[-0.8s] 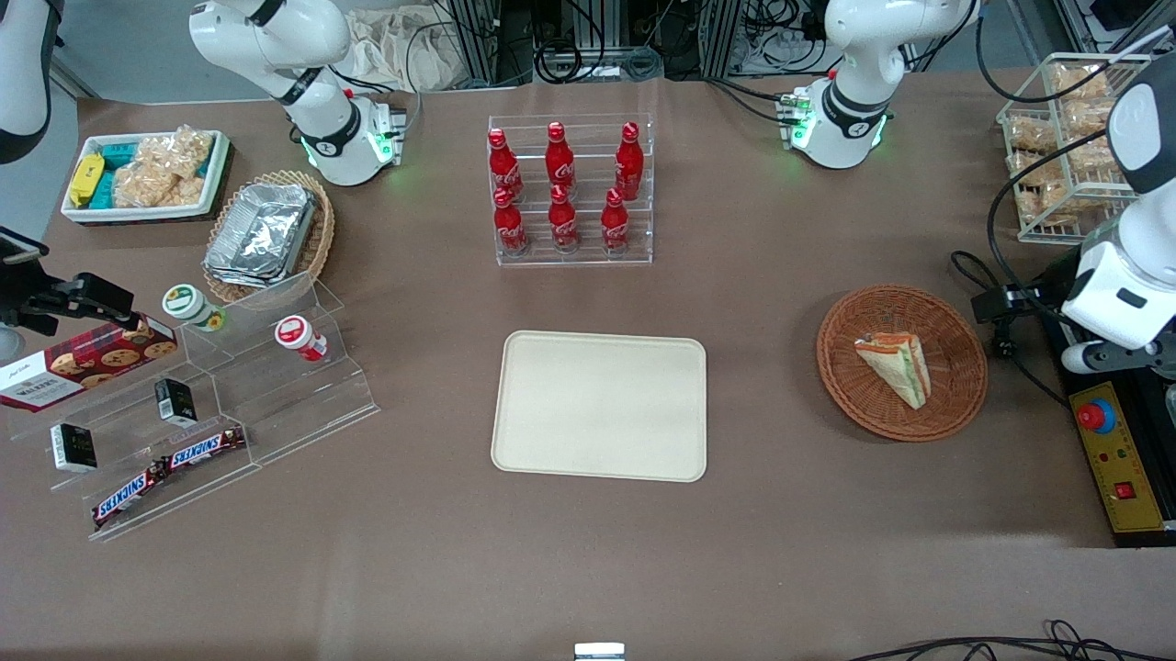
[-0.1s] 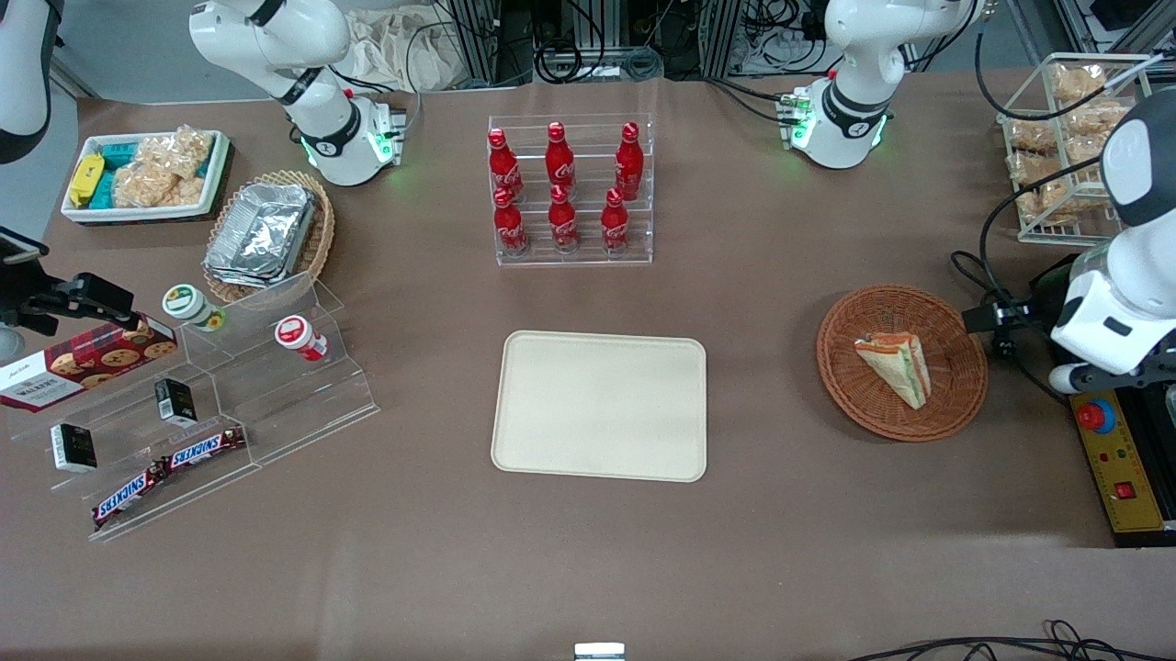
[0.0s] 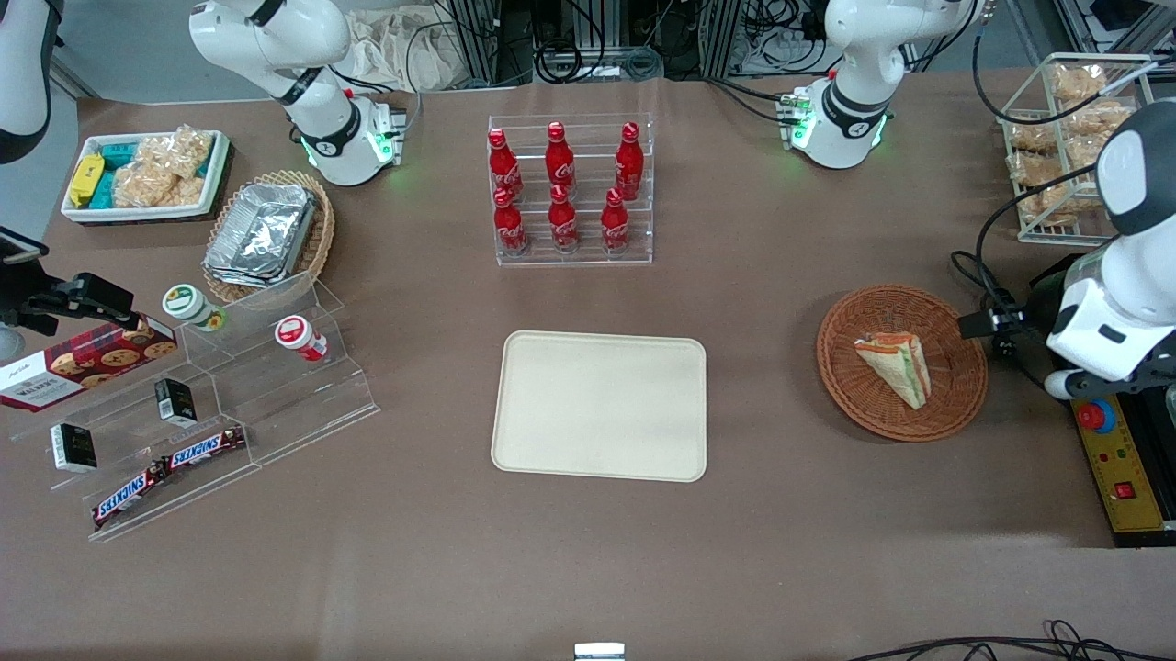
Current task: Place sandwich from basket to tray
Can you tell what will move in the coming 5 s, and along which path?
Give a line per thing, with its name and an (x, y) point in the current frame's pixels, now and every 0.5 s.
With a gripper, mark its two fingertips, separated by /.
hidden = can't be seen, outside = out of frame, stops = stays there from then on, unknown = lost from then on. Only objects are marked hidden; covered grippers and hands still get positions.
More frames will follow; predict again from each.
wrapped triangular sandwich: (897, 365) (897, 365) (897, 365) (897, 365) (897, 365) (901, 364) (907, 362) (956, 348) (926, 351) hidden hidden
gripper: (964, 344)/(1029, 331) (926, 372)/(972, 342) (913, 380)/(950, 350) (907, 380)/(941, 348) (899, 378)/(932, 346) (904, 378)/(931, 350) (916, 372)/(923, 366) (964, 359)/(973, 353) (918, 355)/(928, 353) (766, 365)/(775, 365) (699, 394)/(708, 393)

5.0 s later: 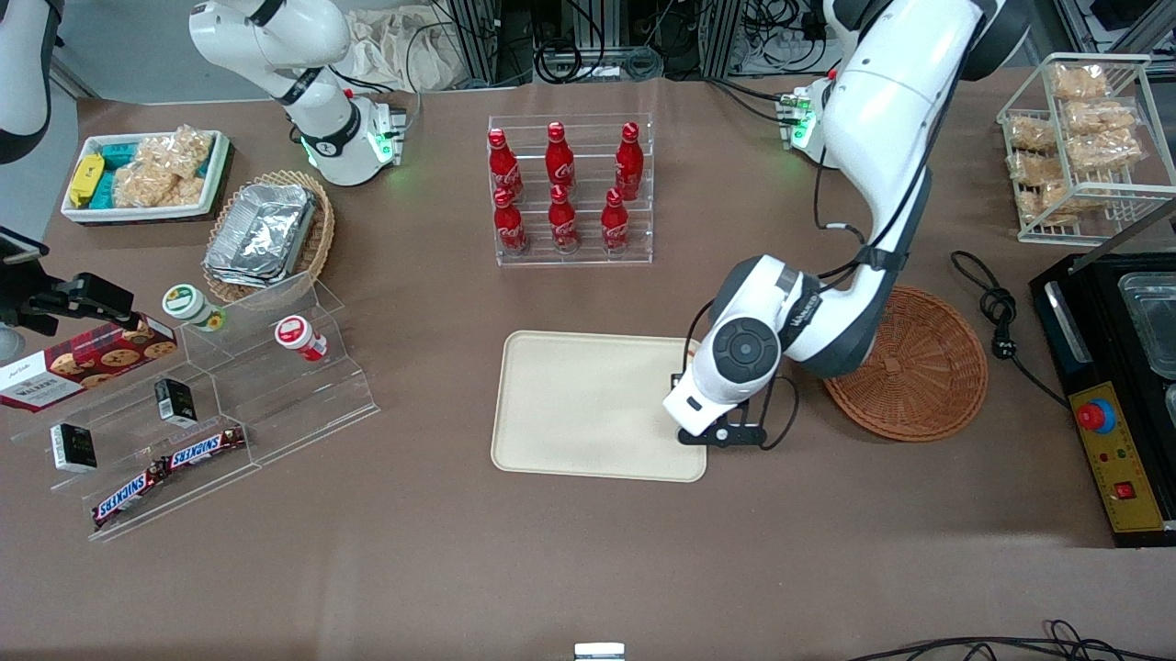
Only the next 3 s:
gripper: (702, 393)/(710, 393) (680, 398)/(688, 398) (667, 401)/(699, 401) (672, 416)/(724, 413) (705, 419)/(760, 413) (818, 400)/(877, 387) (894, 316)/(954, 306)

